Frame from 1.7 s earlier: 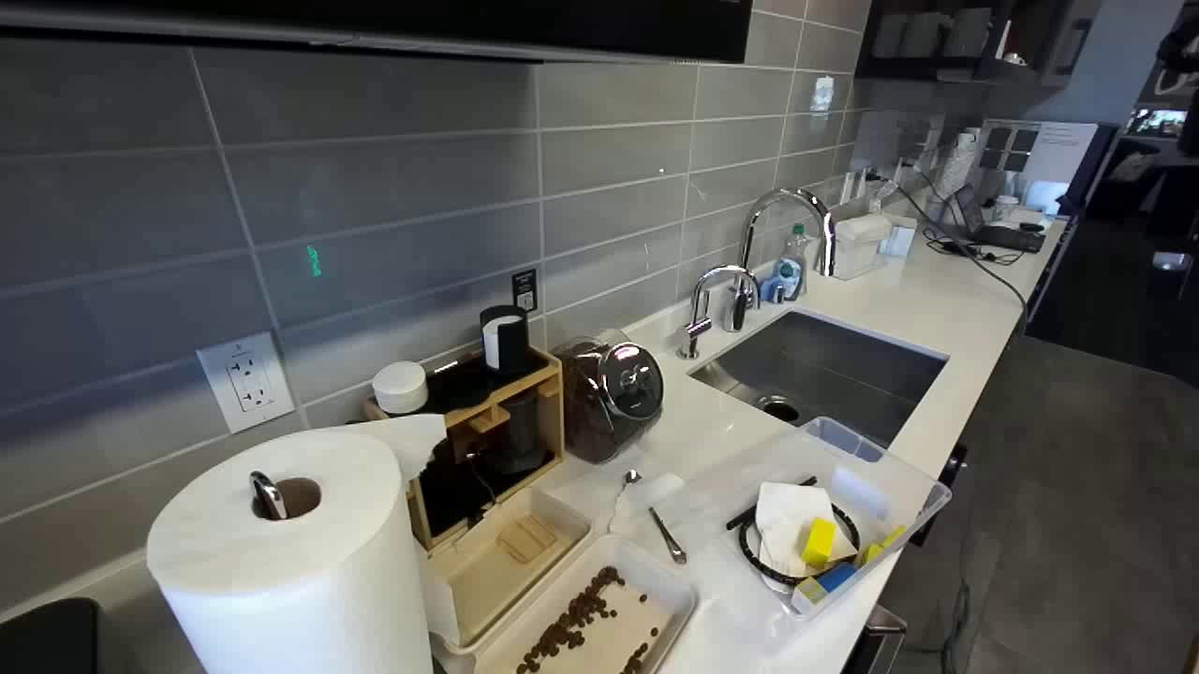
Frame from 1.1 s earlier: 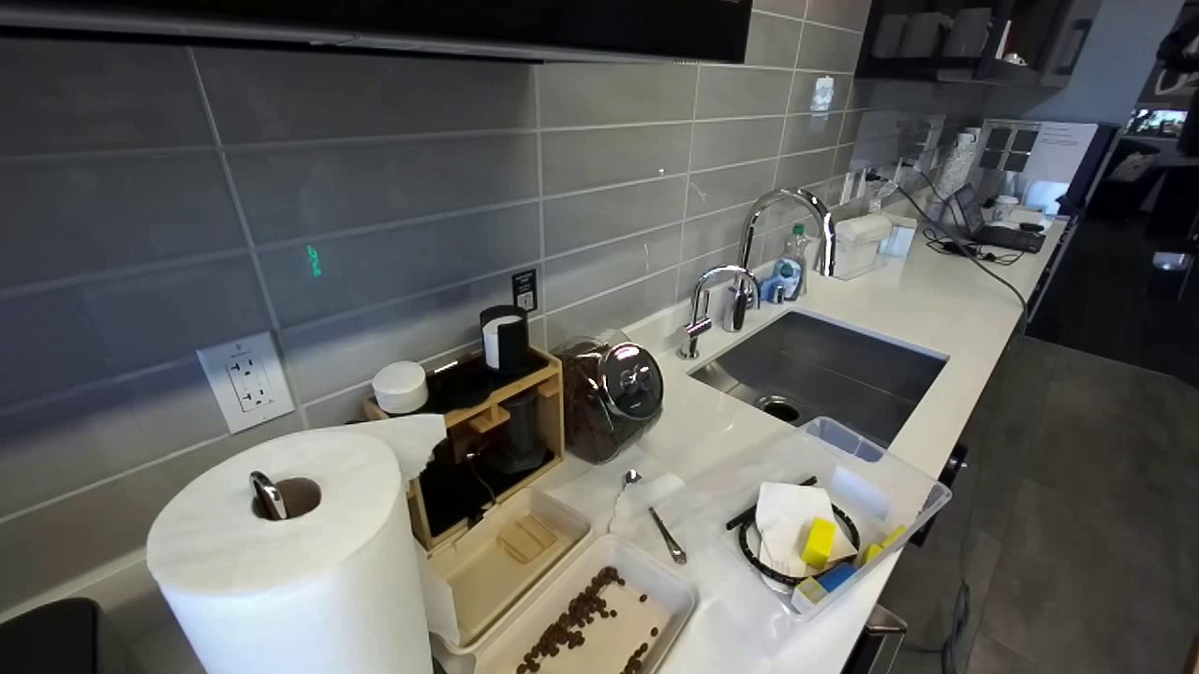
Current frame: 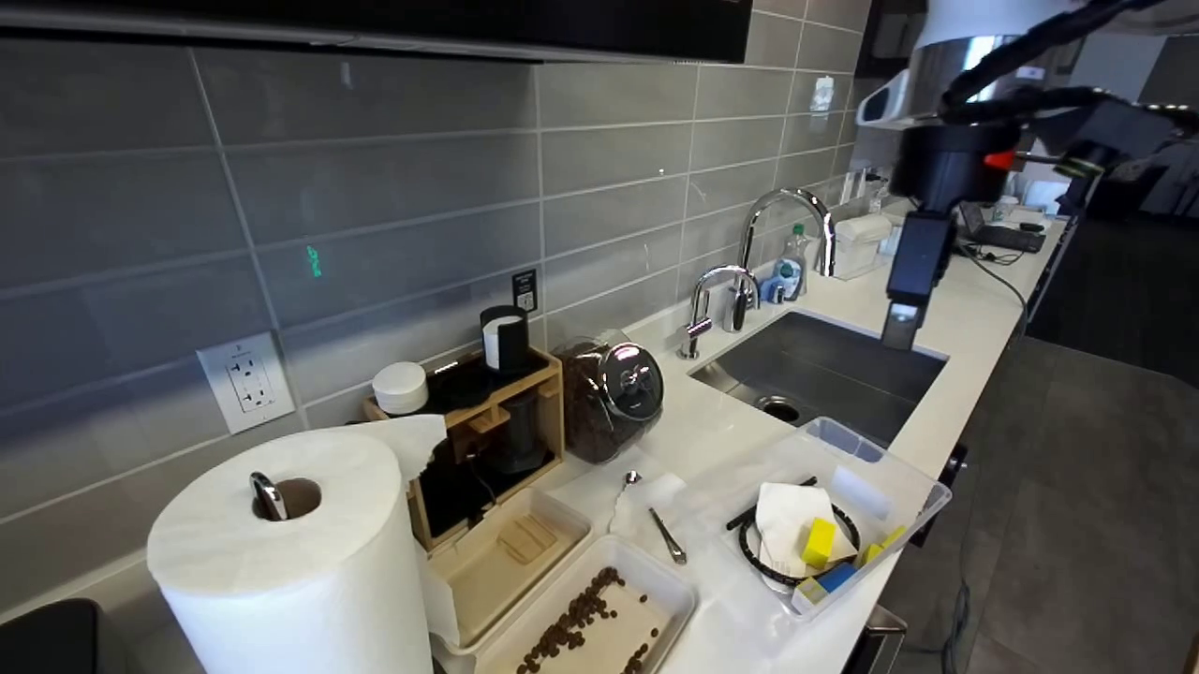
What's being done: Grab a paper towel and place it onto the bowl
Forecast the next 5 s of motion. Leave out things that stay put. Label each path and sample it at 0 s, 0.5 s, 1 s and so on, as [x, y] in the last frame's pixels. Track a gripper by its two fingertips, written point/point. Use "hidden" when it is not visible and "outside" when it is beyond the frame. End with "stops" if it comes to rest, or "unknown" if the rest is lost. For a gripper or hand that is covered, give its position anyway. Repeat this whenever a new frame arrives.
gripper: [910, 326]/[899, 347] [806, 372]/[807, 406] [712, 386]/[693, 424] [606, 383]/[570, 420] [571, 378]/[527, 412] [568, 376]/[526, 411] [515, 365]/[488, 409] [448, 385]/[428, 438] [413, 380]/[403, 435] [382, 371]/[373, 425] [369, 386]/[364, 441]

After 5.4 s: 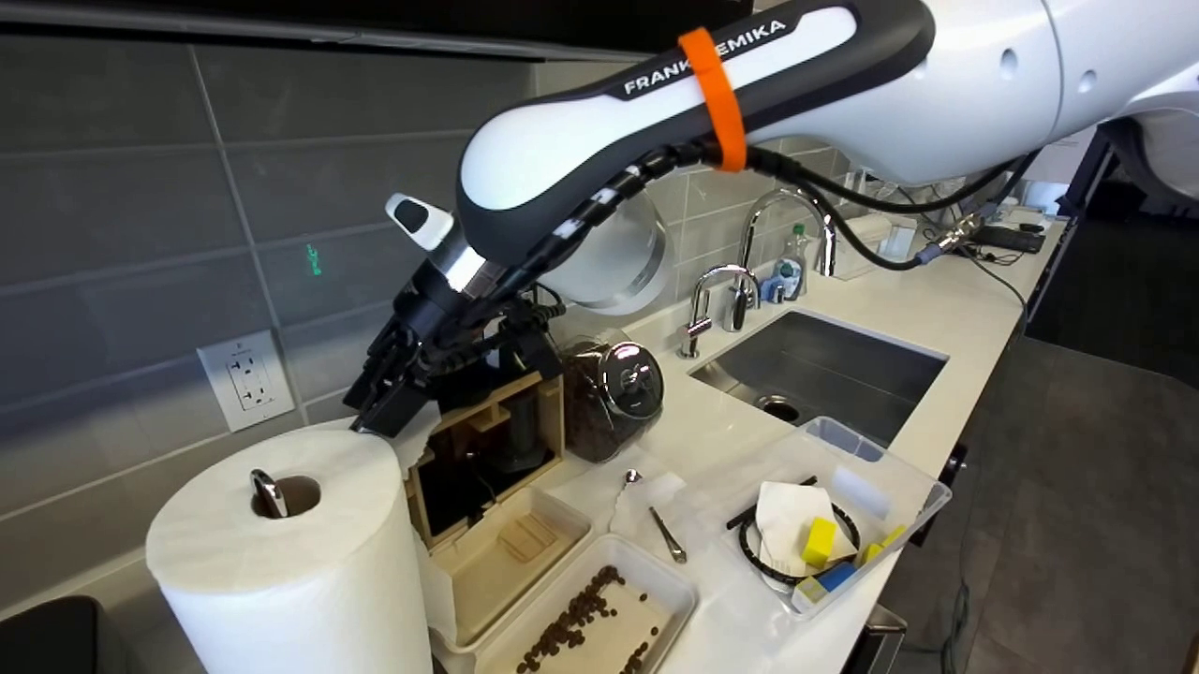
white paper towel sheet: [412, 504] [393, 493] [397, 498] [404, 508] [406, 515] [422, 507] [445, 498] [471, 487] [494, 485] [531, 477] [579, 460]
paper towel roll on metal holder: [296, 558] [296, 558] [297, 557] [298, 556] [298, 556] [300, 556] [310, 553] [326, 548] stops
gripper: [356, 405]/[353, 448] [348, 431]/[348, 442] [358, 438]/[358, 439] [388, 469]/[388, 469] [423, 490]/[423, 491] [459, 506]/[459, 507] [495, 508]/[495, 508] [530, 492]/[529, 493] [557, 480]/[557, 480] [579, 462]/[579, 462] [608, 438]/[608, 438]

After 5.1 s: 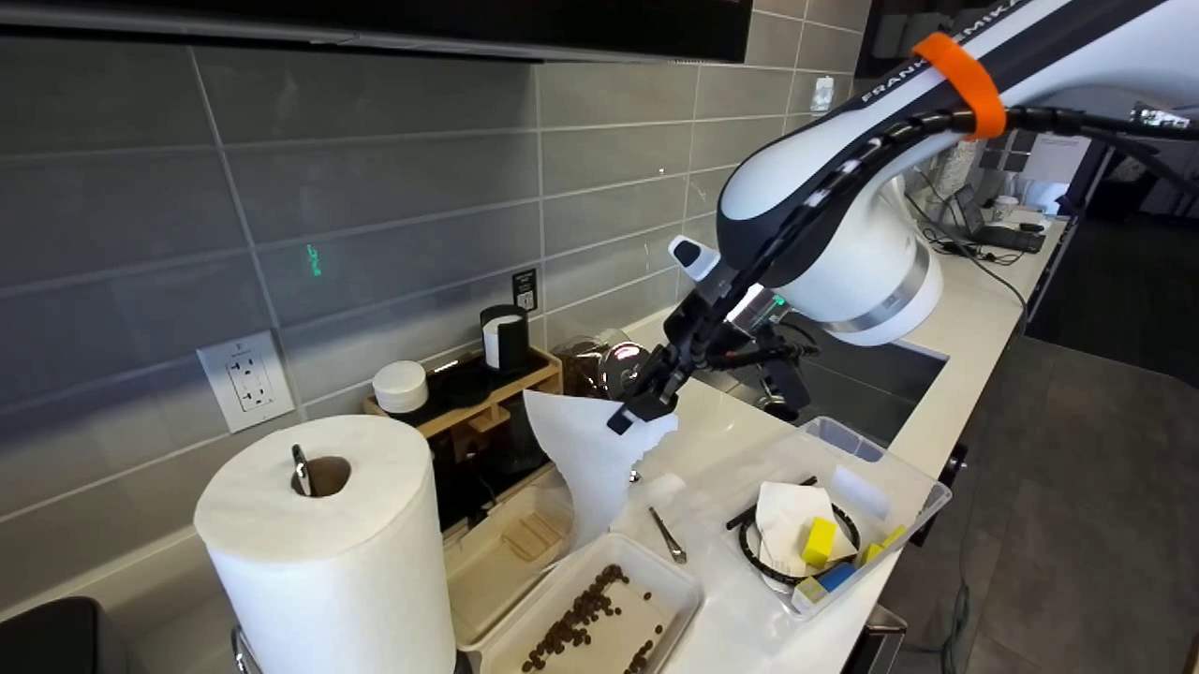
white paper towel sheet: [592, 455] [606, 455] [632, 462] [665, 473] [656, 475] [647, 485] [639, 490] [619, 524] [577, 576] [570, 594] [582, 596]
gripper: [616, 430]/[616, 430] [632, 401]/[632, 402] [656, 397]/[656, 398] [681, 403]/[681, 404] [665, 405]/[665, 405] [652, 422]/[652, 422] [649, 413]/[649, 413] [615, 469]/[615, 470] [558, 526]/[558, 527] [546, 560]/[543, 566] [567, 544]/[553, 574]

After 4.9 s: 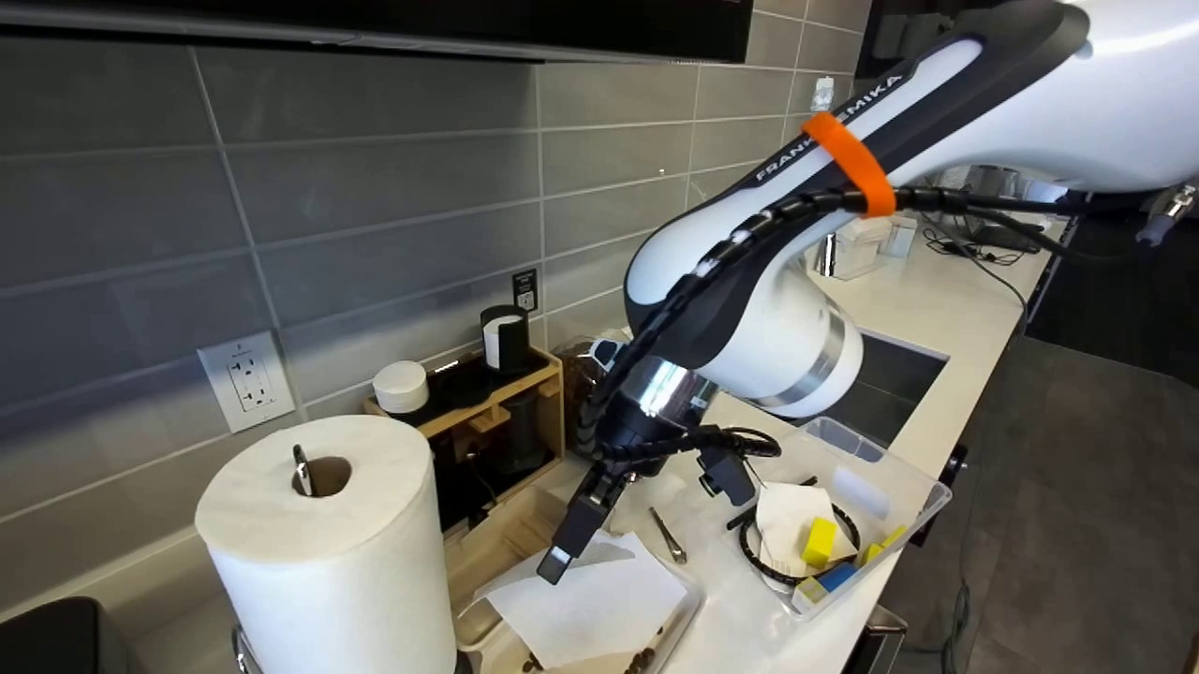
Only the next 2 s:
white paper towel sheet: [585, 599] [575, 588] [566, 577] stops
gripper: [563, 552]/[550, 576] [584, 509]/[577, 542] [619, 505]/[623, 540] [679, 479]/[681, 517] [808, 406]/[792, 438]

